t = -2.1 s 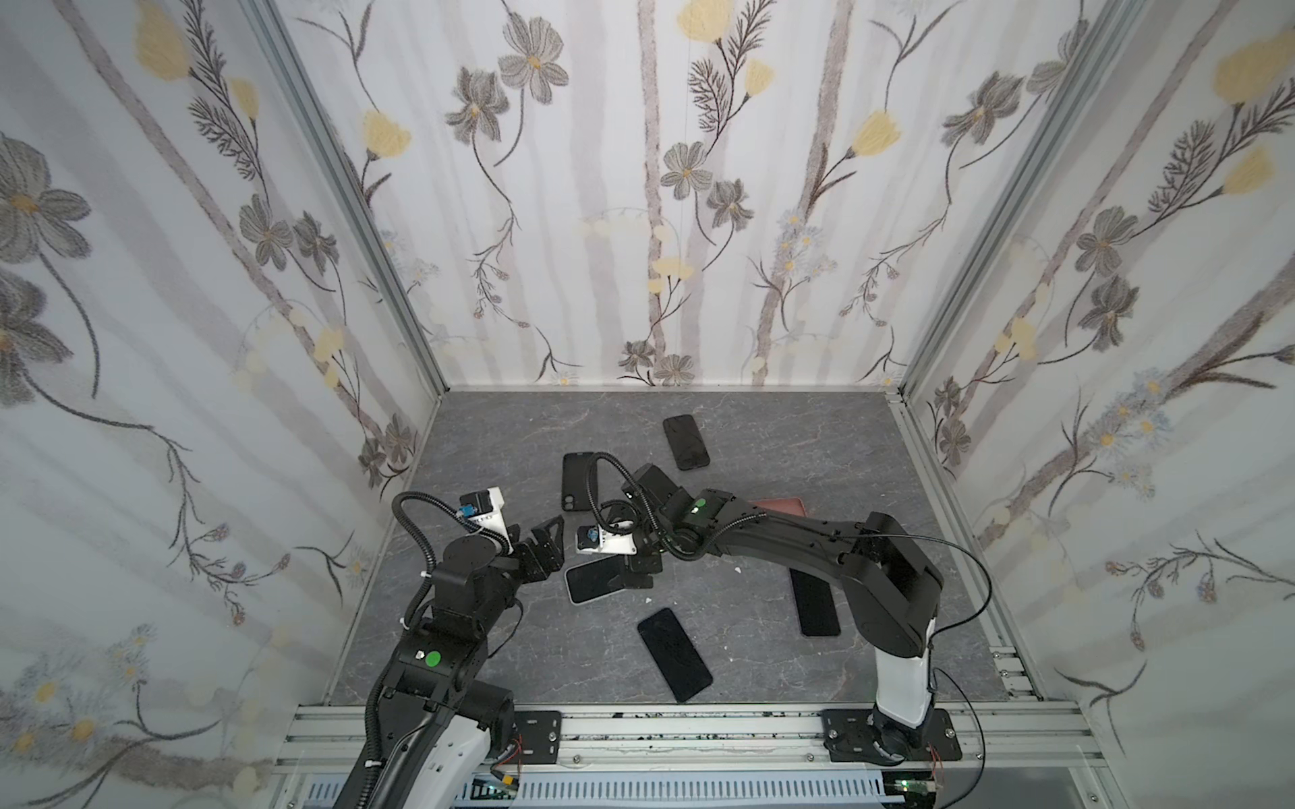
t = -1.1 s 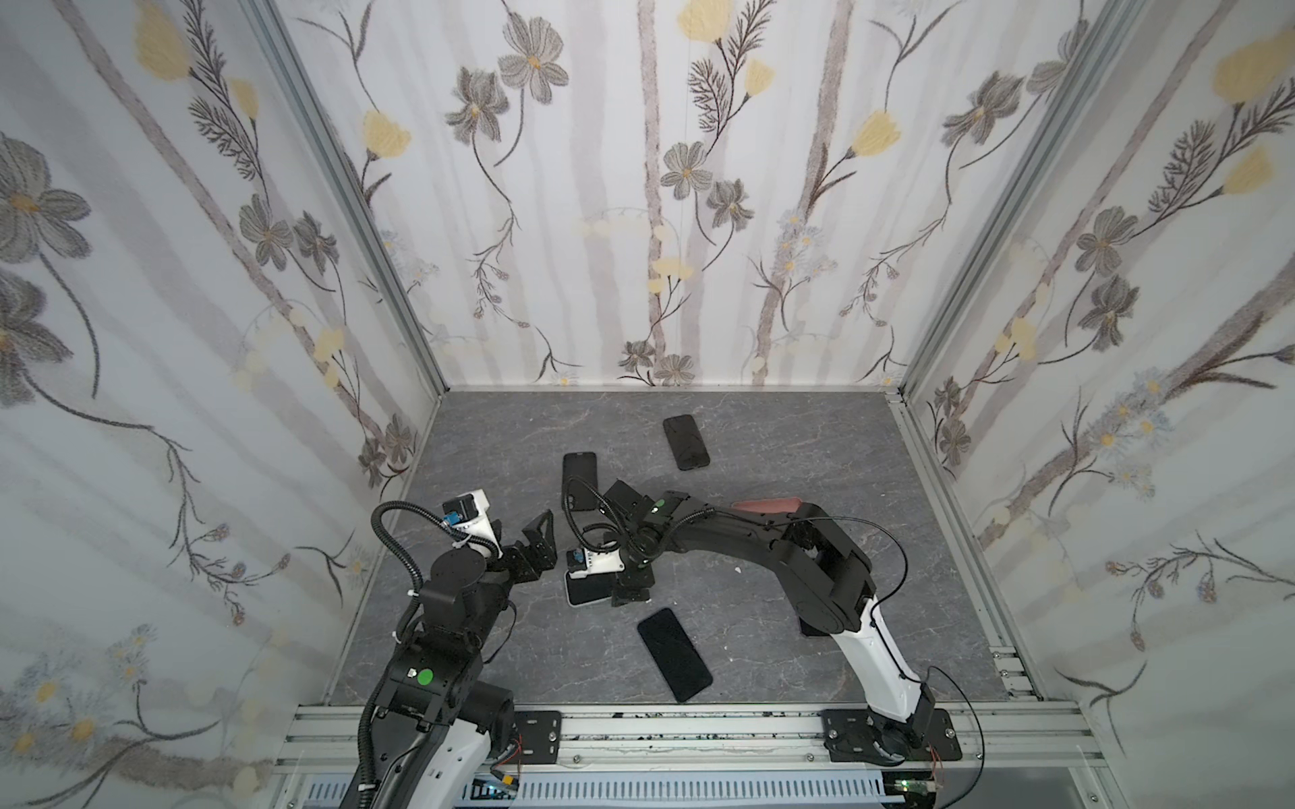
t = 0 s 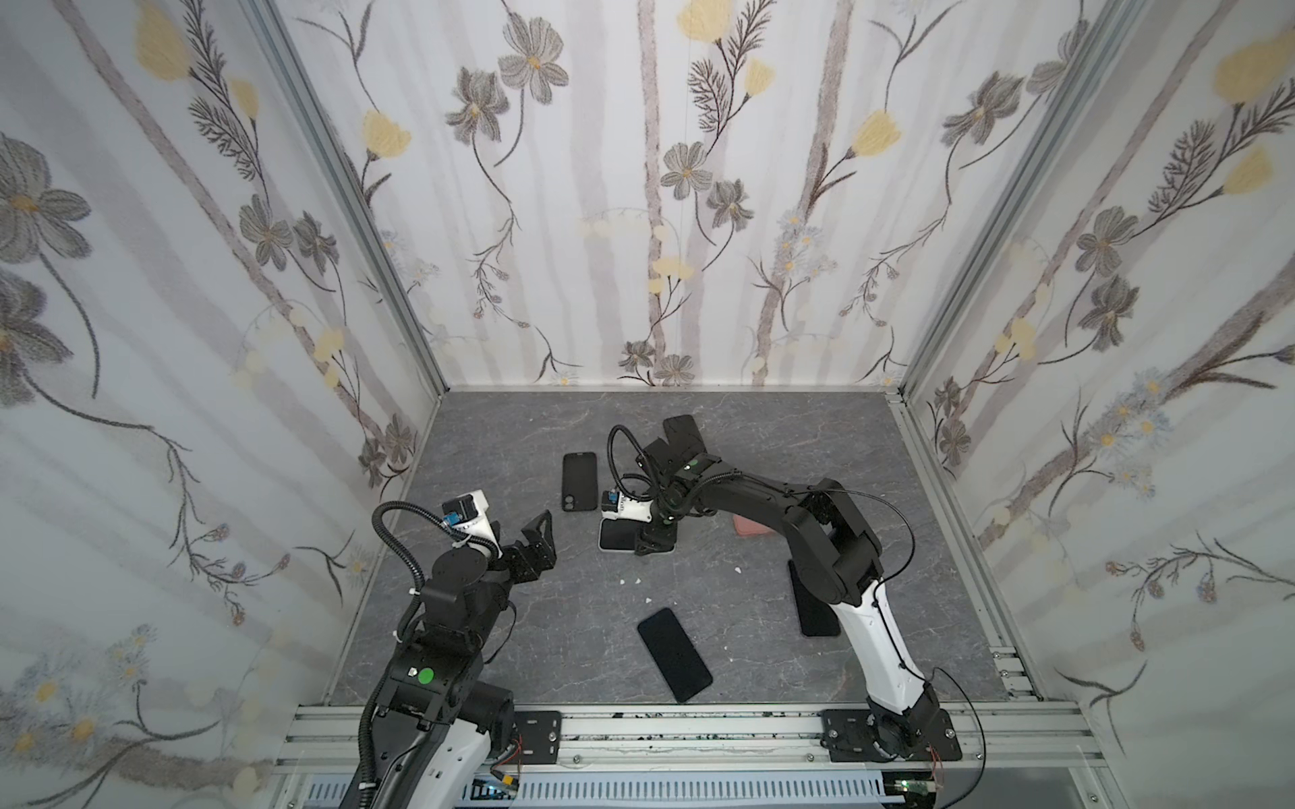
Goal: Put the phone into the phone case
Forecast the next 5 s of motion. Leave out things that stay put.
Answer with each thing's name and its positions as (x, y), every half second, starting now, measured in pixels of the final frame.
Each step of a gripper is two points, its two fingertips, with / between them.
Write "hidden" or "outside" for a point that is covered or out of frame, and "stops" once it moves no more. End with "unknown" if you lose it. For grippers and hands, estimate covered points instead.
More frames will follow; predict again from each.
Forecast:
white-edged phone: (633, 534) (645, 481) (650, 453) stops
left gripper: (536, 518)/(550, 512) (536, 518)/(550, 512) (536, 518)/(550, 512) (534, 518)/(548, 512) (534, 518)/(548, 512) (534, 518)/(548, 512) (553, 518)/(568, 519) (581, 520)/(595, 529) (613, 535)/(629, 548) (613, 555)/(628, 564) (615, 556)/(629, 564)
right gripper: (647, 520)/(647, 552) (666, 473)/(650, 500) (668, 453)/(645, 473) (674, 453)/(647, 469) (675, 452)/(646, 468) (673, 450)/(639, 462) (680, 463)/(652, 478) (687, 510)/(665, 532) (683, 642)/(661, 677) (687, 653)/(661, 696) (690, 649)/(666, 690)

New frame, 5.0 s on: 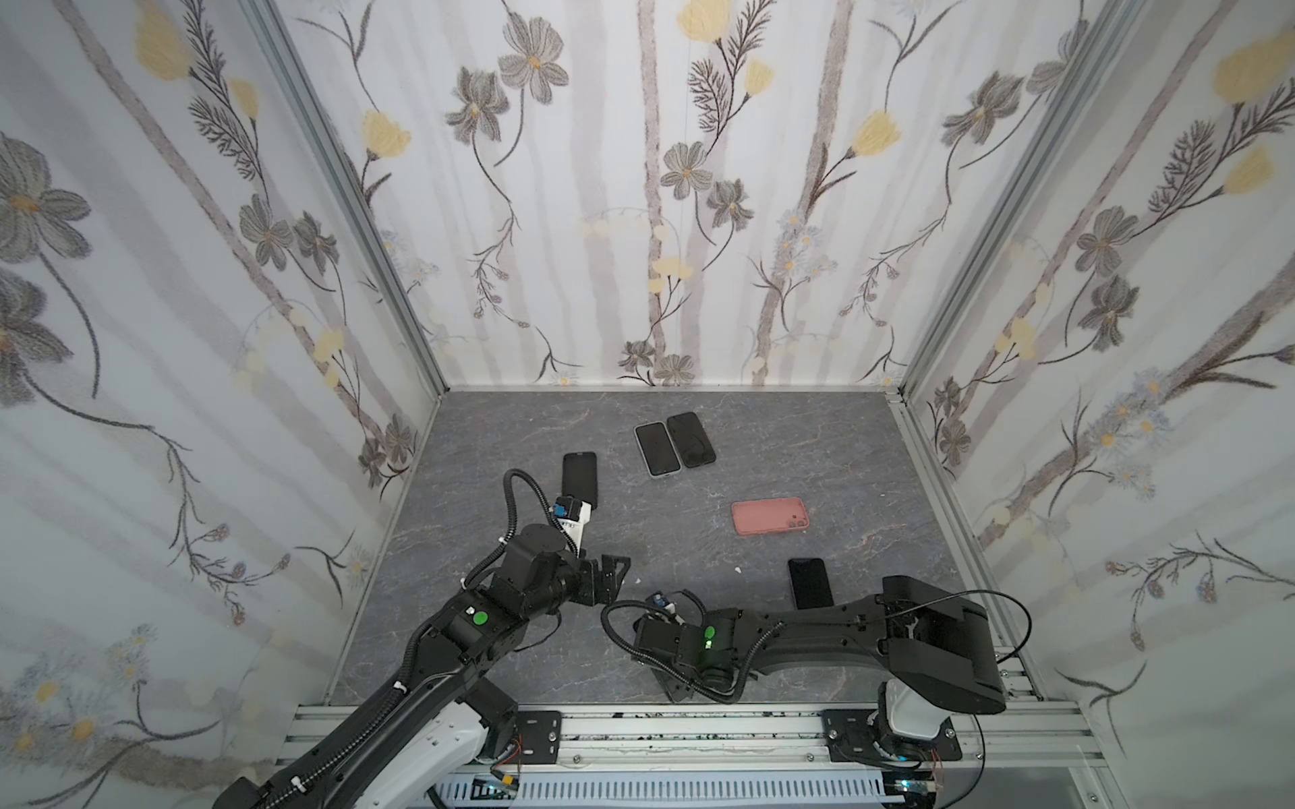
black phone: (674, 651) (670, 632) (666, 613) (670, 600) (668, 595) (665, 597) (658, 583) (645, 551) (635, 524) (627, 500) (635, 508)
left gripper: (615, 556)/(629, 564) (611, 551)/(625, 558) (617, 553)/(630, 561) (629, 557)/(642, 571) (640, 563)/(651, 580) (645, 567)/(654, 580) (634, 561)/(642, 570) (611, 540)/(617, 547) (597, 521)/(603, 527) (591, 502)/(597, 508) (596, 507)/(602, 513)
right gripper: (690, 649)/(666, 690) (691, 634)/(672, 669) (693, 621)/(680, 651) (696, 611)/(685, 638) (692, 606)/(681, 632) (690, 605)/(680, 631) (690, 591)/(688, 623) (690, 562)/(707, 606) (689, 531)/(698, 570) (688, 500)/(672, 522) (688, 512)/(672, 527)

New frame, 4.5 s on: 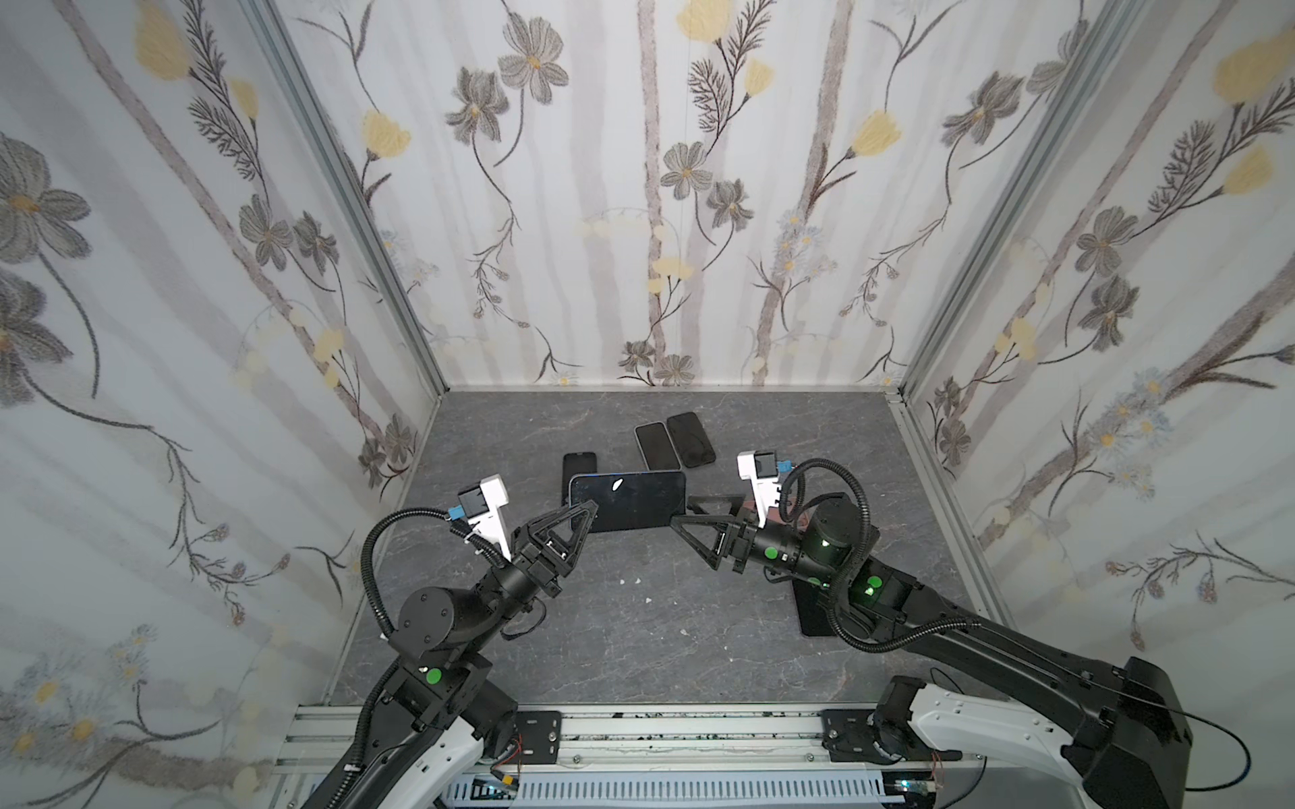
black phone: (627, 500) (635, 508) (643, 516) (643, 473) (689, 466) (701, 476) (698, 480) (709, 472) (716, 476) (704, 492) (678, 551)
black phone case: (579, 481) (579, 481) (579, 481) (579, 481) (579, 481) (588, 477) (612, 485) (639, 526) (663, 581) stops
left gripper: (591, 502)/(597, 508) (596, 507)/(602, 513) (601, 512)/(607, 518) (560, 483)/(585, 498) (588, 470)/(602, 491) (603, 454)/(611, 476) (621, 471)/(625, 497) (650, 514)/(649, 542) (681, 569)/(667, 601) (644, 580)/(649, 610) (626, 598)/(632, 621)
right gripper: (688, 500)/(672, 522) (688, 512)/(672, 527) (688, 524)/(672, 532) (684, 483)/(670, 491) (714, 479)/(706, 488) (731, 486)/(723, 498) (728, 487)/(720, 499) (733, 482)/(725, 492) (745, 490)/(737, 502) (724, 494)/(717, 505) (696, 537)/(696, 557)

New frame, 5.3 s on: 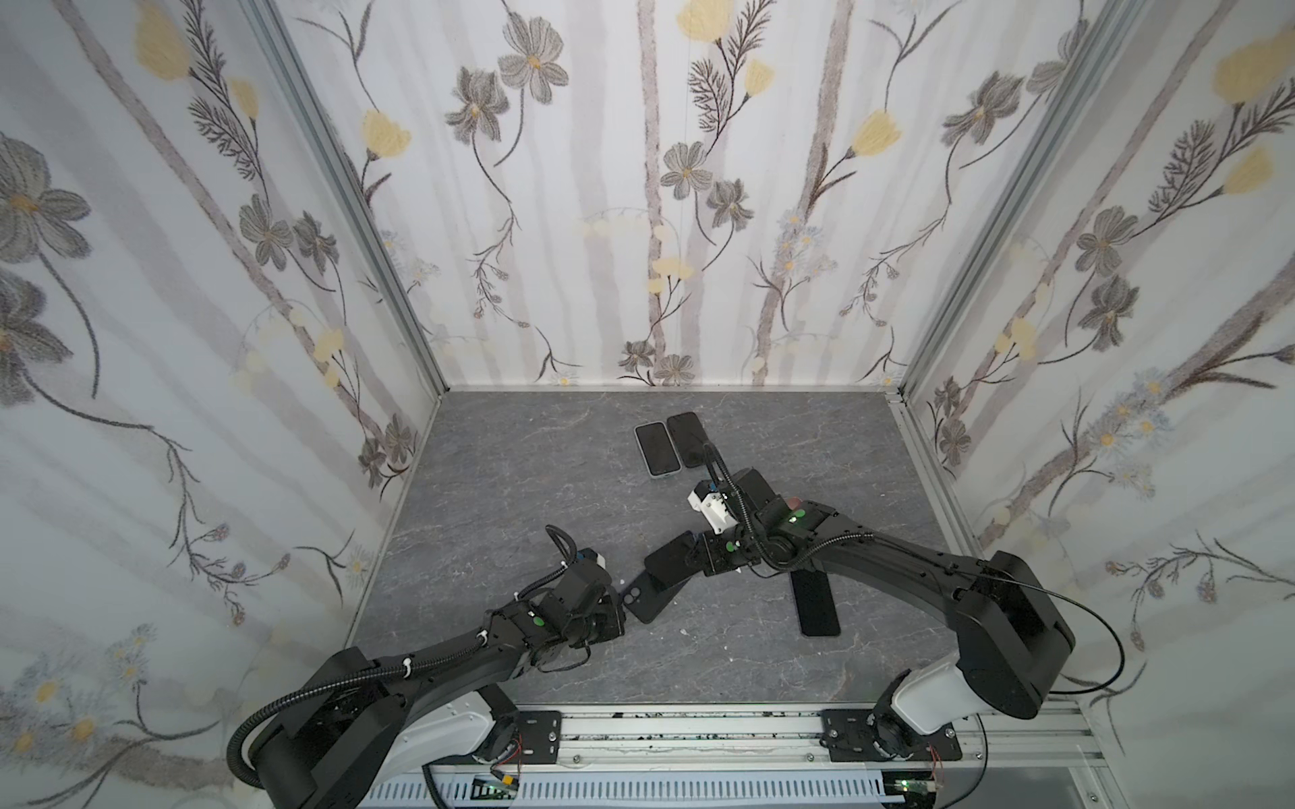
black phone: (676, 558) (686, 572) (686, 572) (679, 577) (672, 587) (673, 590) (671, 591) (670, 591) (675, 591) (680, 591) (669, 592)
right gripper: (696, 542)/(698, 562) (710, 558)/(712, 578) (710, 558)/(712, 578) (706, 561)/(708, 581) (704, 567)/(708, 587) (708, 571)/(712, 592) (705, 572)/(709, 593) (703, 572)/(707, 593) (712, 574)/(716, 593) (716, 574)/(720, 593) (706, 571)/(710, 589)

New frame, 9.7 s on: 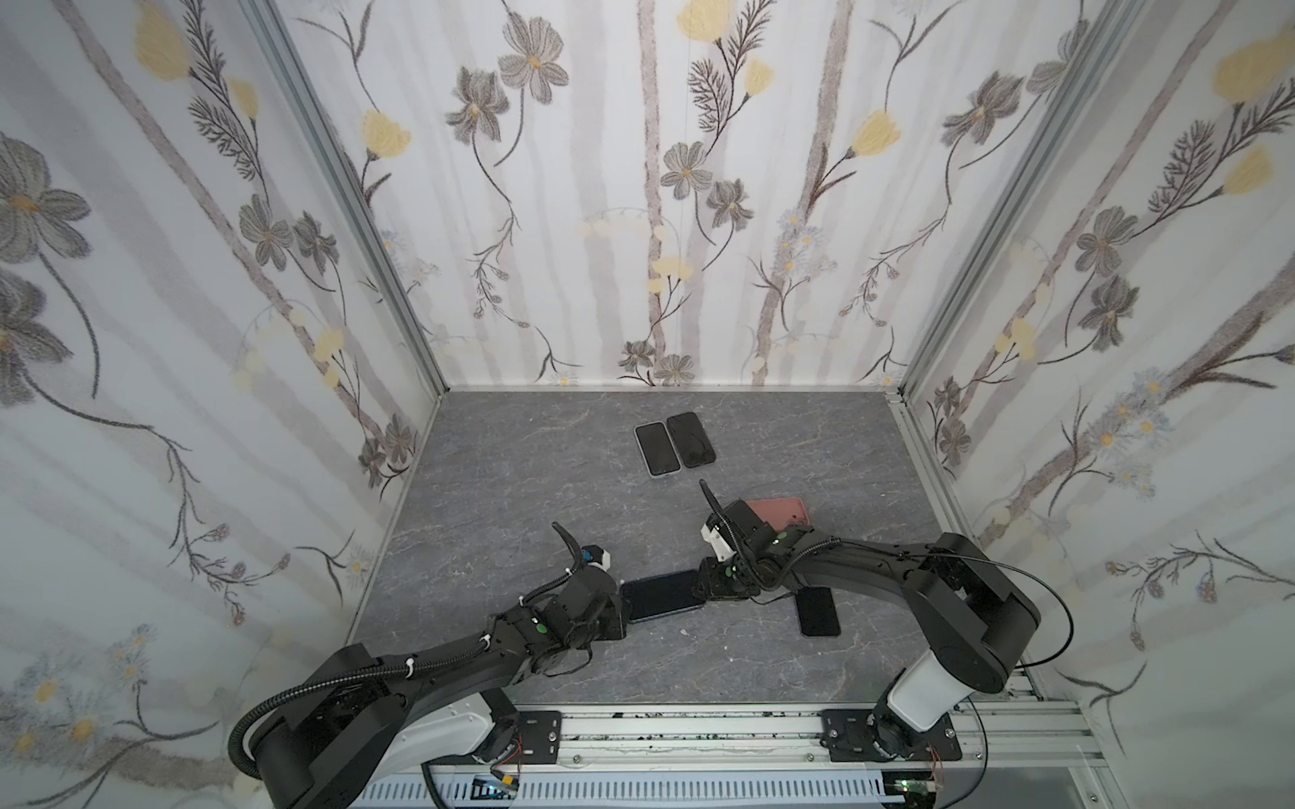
right gripper: (700, 572)/(704, 591) (700, 575)/(704, 593) (700, 576)/(704, 594) (700, 571)/(704, 589) (697, 573)/(702, 594) (688, 576)/(697, 601) (678, 561)/(688, 581) (676, 563)/(686, 583) (672, 564)/(683, 586) (662, 561)/(672, 584) (662, 562)/(672, 585)

